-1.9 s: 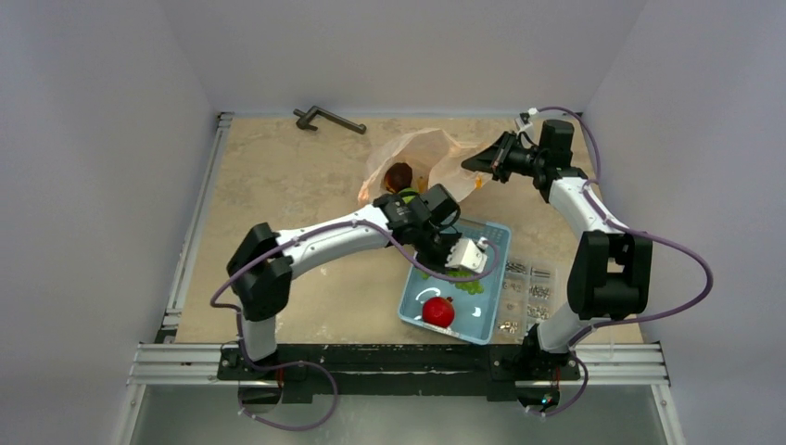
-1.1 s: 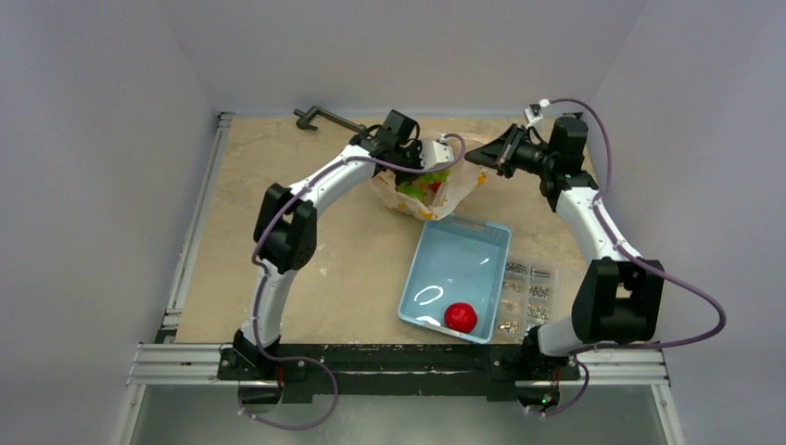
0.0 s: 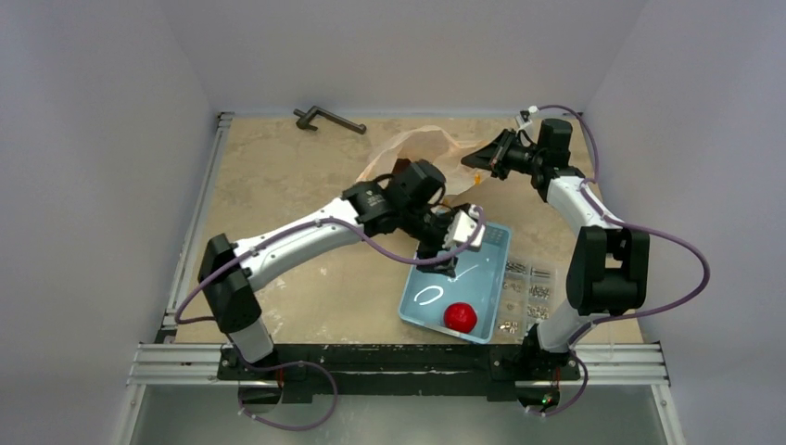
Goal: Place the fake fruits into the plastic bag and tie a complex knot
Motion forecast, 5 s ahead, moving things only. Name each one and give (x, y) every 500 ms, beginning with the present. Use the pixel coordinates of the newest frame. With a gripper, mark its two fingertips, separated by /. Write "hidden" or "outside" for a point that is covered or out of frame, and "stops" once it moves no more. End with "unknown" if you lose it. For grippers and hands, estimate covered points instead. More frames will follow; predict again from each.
banana-print plastic bag: (420, 171) (417, 172) (415, 177) (415, 177) (415, 179) (424, 176) (424, 171) (425, 166) (417, 161) (362, 155) (340, 201)
red fake apple: (459, 317) (459, 317) (461, 317) (459, 286) (440, 168) hidden (426, 165) (429, 167) (420, 166) (368, 161) hidden
robot's left gripper: (464, 243)/(456, 273) (476, 295)/(465, 322) (462, 304)/(453, 330) (458, 279)/(454, 302) (429, 160)/(437, 184) (419, 153)/(429, 174) (413, 129)/(429, 163) (344, 184)/(369, 204) (377, 173)/(377, 173) (300, 91)/(300, 91) (276, 159)/(276, 159)
robot's right gripper: (463, 160)/(463, 160) (462, 163)/(462, 163) (461, 170)/(461, 170) (461, 172)/(461, 172) (463, 172)/(463, 172) (464, 161)/(464, 161) (464, 154)/(464, 154) (464, 148)/(464, 148) (453, 139)/(453, 139) (396, 85)/(396, 85) (383, 157)/(383, 156)

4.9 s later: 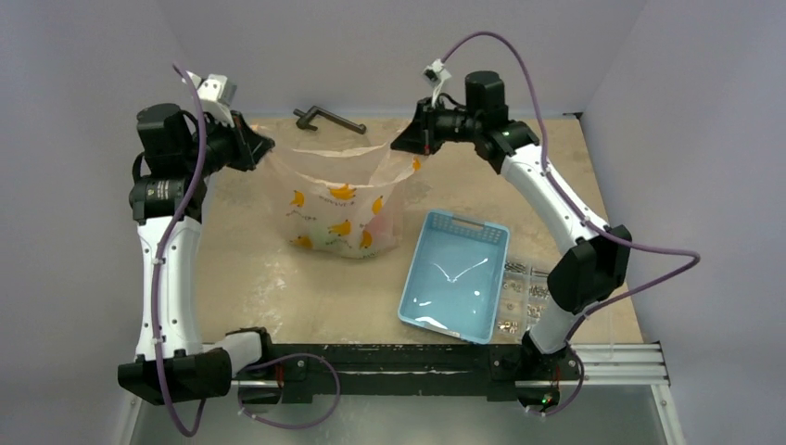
robot's left gripper: (272, 141)/(272, 141) (275, 166)/(275, 166) (273, 165)/(275, 166) (291, 111)/(317, 147) (378, 115)/(387, 157) (381, 140)/(384, 165) (376, 151)/(376, 151) (378, 146)/(378, 146) (352, 129)/(362, 162) (358, 158)/(366, 197) (357, 175)/(357, 175)
robot's right gripper: (391, 144)/(391, 144) (389, 149)/(401, 141) (392, 163)/(392, 163) (383, 145)/(383, 145) (379, 144)/(379, 144) (378, 141)/(378, 141) (400, 147)/(406, 129) (367, 178)/(375, 141) (364, 176)/(364, 176) (372, 180)/(372, 180) (373, 176)/(373, 176)

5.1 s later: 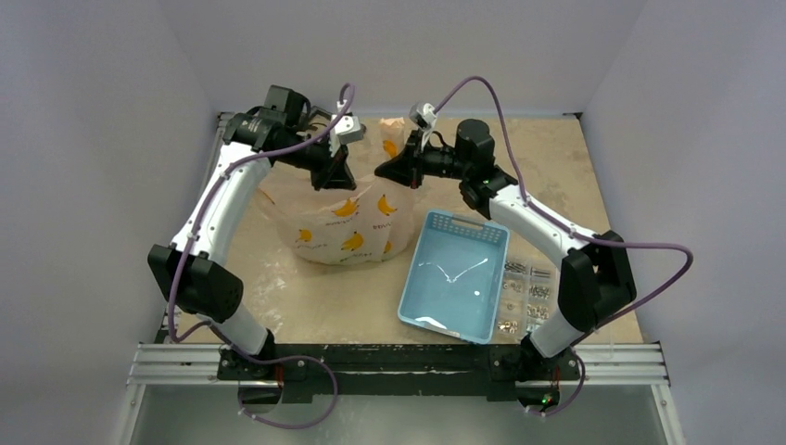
banana-print plastic bag: (341, 209) (347, 215) (349, 215) (352, 216) stops
robot's left gripper: (356, 187)/(356, 187) (348, 191)/(357, 221) (361, 170)/(374, 208) (359, 190)/(362, 218) (357, 233)/(357, 233) (356, 246)/(356, 246) stops
robot's right gripper: (376, 170)/(376, 170) (380, 168)/(380, 168) (380, 166)/(380, 166) (380, 166)/(380, 166) (364, 183)/(364, 183) (358, 182)/(369, 170) (346, 167)/(358, 149) (336, 184)/(341, 179) (352, 151)/(352, 151) (341, 163)/(356, 150) (331, 185)/(348, 174)

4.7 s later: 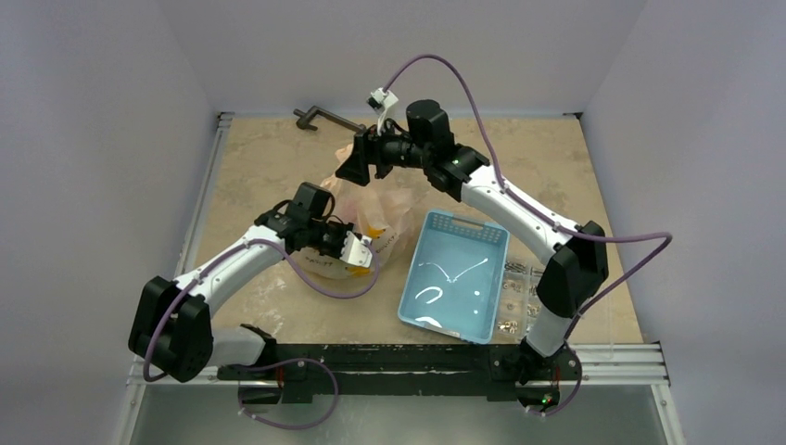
robot's left gripper: (358, 246)/(358, 246) (358, 246)/(358, 246) (358, 246)/(358, 246) (353, 250)/(353, 250) (351, 236)/(348, 264) (352, 199)/(360, 238) (336, 113)/(358, 138) (343, 157)/(355, 165) (349, 156)/(349, 156) (315, 136)/(329, 151) (316, 177)/(320, 217)
robot's right gripper: (337, 171)/(352, 159) (326, 183)/(344, 174) (326, 172)/(326, 172) (330, 166)/(330, 166) (324, 151)/(337, 130) (386, 152)/(399, 127) (384, 184)/(390, 156) (367, 199)/(371, 174) (359, 196)/(361, 180) (354, 194)/(354, 194) (353, 202)/(356, 186)

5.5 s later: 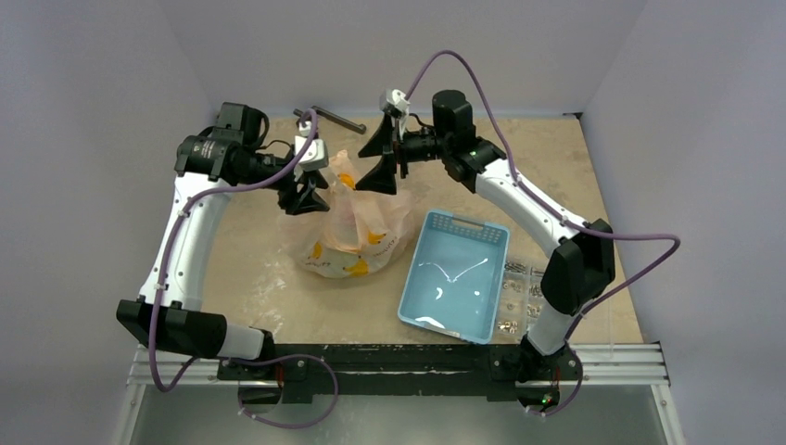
robot's left gripper: (329, 189)/(330, 206) (306, 174)/(315, 209) (307, 224)/(308, 230) (314, 231)/(315, 235) (297, 196)/(306, 222) (321, 206)/(321, 206) (321, 208)/(321, 208) (321, 209)/(321, 209) (322, 210)/(322, 210) (331, 225)/(331, 225) (336, 218)/(336, 218)
robot's right gripper: (355, 186)/(357, 157) (325, 201)/(324, 173) (320, 189)/(320, 189) (319, 192)/(319, 192) (317, 190)/(317, 190) (318, 195)/(317, 183) (368, 168)/(374, 147) (352, 200)/(356, 187) (345, 210)/(345, 206) (349, 211)/(349, 203) (346, 215)/(345, 197)

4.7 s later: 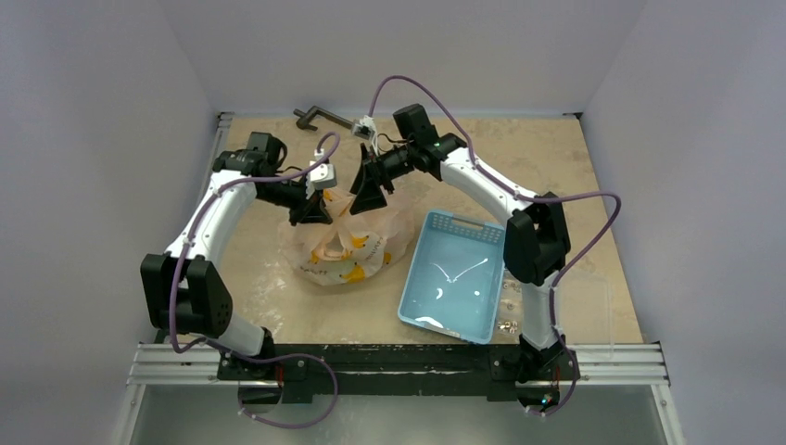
banana-print plastic bag: (348, 236) (348, 236) (348, 236) (348, 236) (347, 234) (345, 225) (346, 227) (346, 229) (349, 234) (356, 227) (360, 226)
robot's left gripper: (333, 221)/(333, 221) (335, 221)/(335, 221) (338, 218)/(338, 218) (337, 217)/(337, 217) (339, 213)/(340, 218) (281, 147)/(298, 171) (314, 169)/(317, 174) (318, 184)/(318, 184) (348, 234)/(348, 234) (345, 202)/(345, 202) (348, 214)/(348, 214)
robot's right gripper: (350, 212)/(348, 197) (347, 211)/(348, 193) (342, 212)/(344, 194) (341, 221)/(342, 208) (340, 212)/(340, 212) (343, 196)/(343, 196) (344, 200)/(344, 200) (346, 200)/(346, 200) (348, 206)/(348, 206) (351, 197)/(351, 197) (353, 202)/(353, 202)

